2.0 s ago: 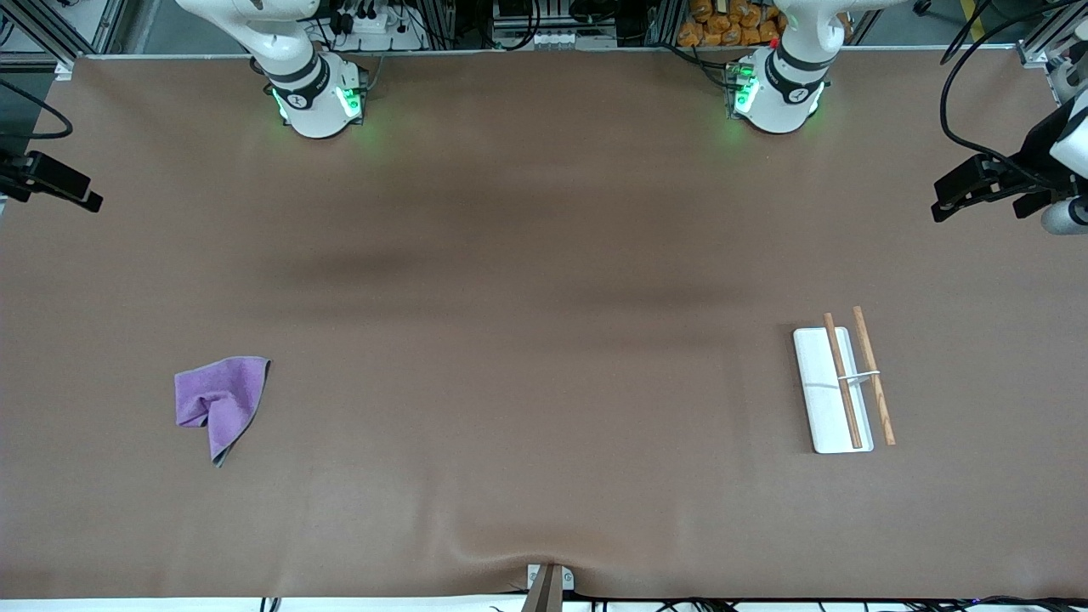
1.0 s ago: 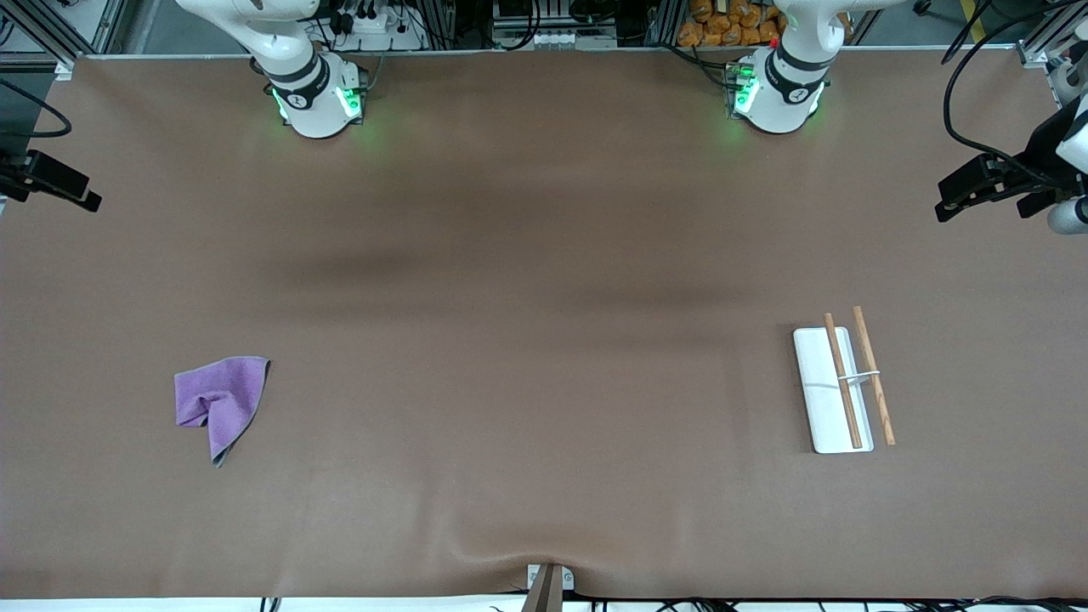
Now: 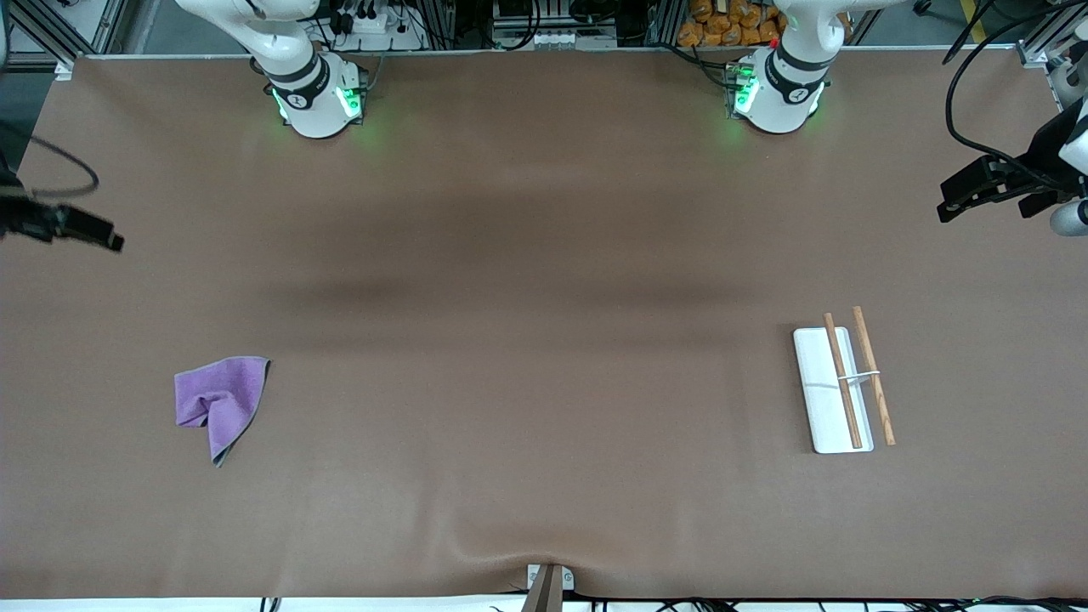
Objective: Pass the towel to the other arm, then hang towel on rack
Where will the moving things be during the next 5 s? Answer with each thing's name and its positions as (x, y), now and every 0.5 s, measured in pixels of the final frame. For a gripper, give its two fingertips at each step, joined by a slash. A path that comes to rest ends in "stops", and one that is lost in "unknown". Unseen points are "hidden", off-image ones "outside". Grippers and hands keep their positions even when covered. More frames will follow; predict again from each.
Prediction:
purple towel: (223, 400) (223, 400) (223, 400) (223, 400) (223, 400) (221, 398) (224, 403) (278, 381) (345, 352) (416, 322) (496, 292)
robot's left gripper: (944, 216)/(1018, 211) (943, 216)/(1018, 211) (943, 216)/(1018, 211) (947, 217)/(1021, 211) (947, 217)/(1021, 211) (947, 217)/(1021, 211) (949, 217)/(1023, 211) (947, 218)/(1020, 212) (887, 273)/(949, 268) (796, 315)/(843, 305) (680, 350)/(721, 335)
robot's right gripper: (56, 238)/(119, 246) (106, 341)/(162, 350) (152, 358)/(196, 373) (170, 389)/(212, 398) (167, 399)/(209, 405) (185, 399)/(205, 402) (195, 408)/(196, 408) (192, 394)/(194, 394) (278, 359)/(280, 359) (404, 312)/(406, 312) (498, 259)/(499, 259)

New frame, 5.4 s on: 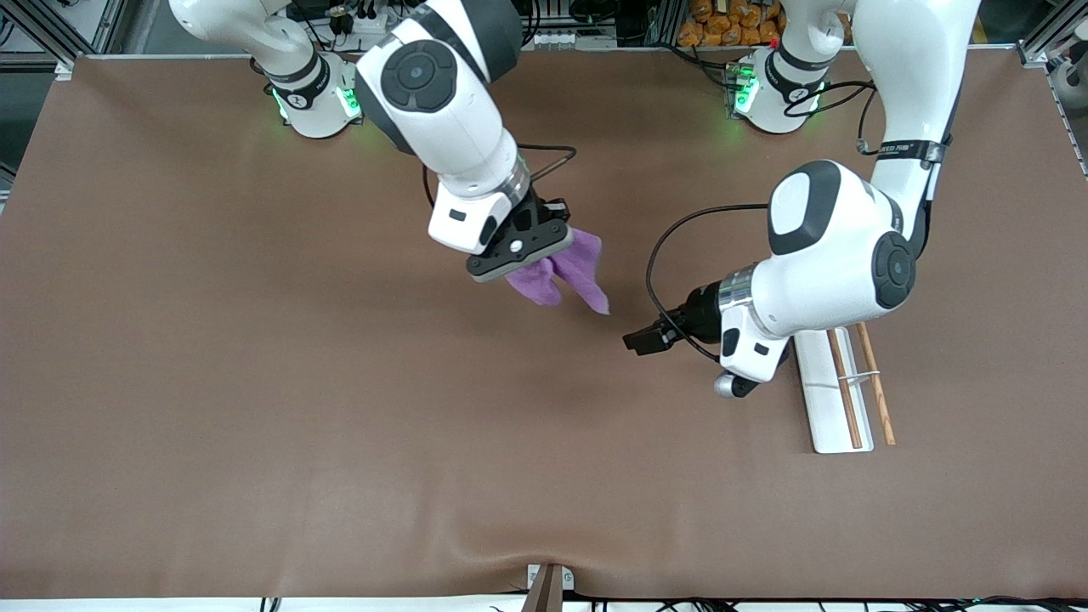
purple towel: (561, 269) (588, 272) (587, 270) (587, 269) (634, 313) (663, 332) (695, 355) (740, 370) (791, 375) (837, 377) (864, 376)
robot's left gripper: (629, 342)/(662, 320) (615, 335)/(643, 311) (612, 310)/(630, 295) (626, 297)/(627, 296) (654, 298)/(655, 298) (679, 310)/(680, 309) (736, 347)/(736, 347) (790, 367)/(791, 367) (837, 373)/(838, 373) (900, 358)/(901, 358) (950, 351)/(951, 351)
robot's right gripper: (539, 255)/(541, 255) (576, 259)/(577, 259) (575, 261)/(576, 260) (575, 261)/(576, 260) (572, 265)/(581, 260) (544, 274)/(593, 251) (471, 314)/(526, 296) (315, 330)/(376, 323) (154, 300)/(214, 293) (57, 224)/(117, 227) (42, 207)/(105, 217)

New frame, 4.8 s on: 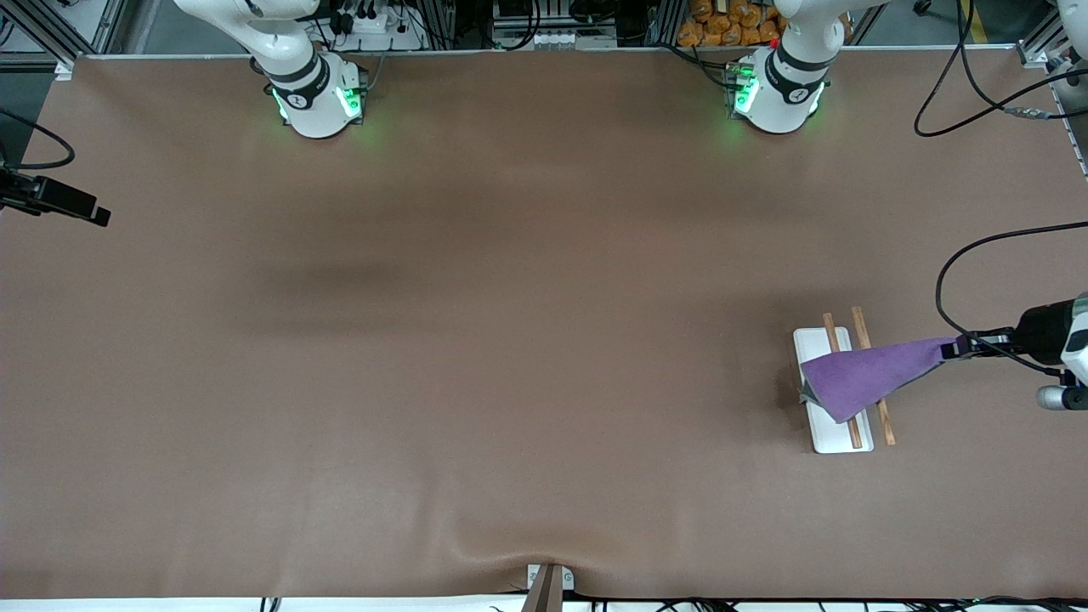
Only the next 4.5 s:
robot's left gripper: (945, 352)/(946, 352) (959, 350)/(960, 350) (964, 349)/(965, 349) (960, 354)/(962, 354) (968, 357)/(999, 356) (983, 338)/(1029, 336) (987, 298)/(1053, 298) (984, 264)/(1053, 265) (923, 233)/(993, 233) (933, 204)/(1001, 200)

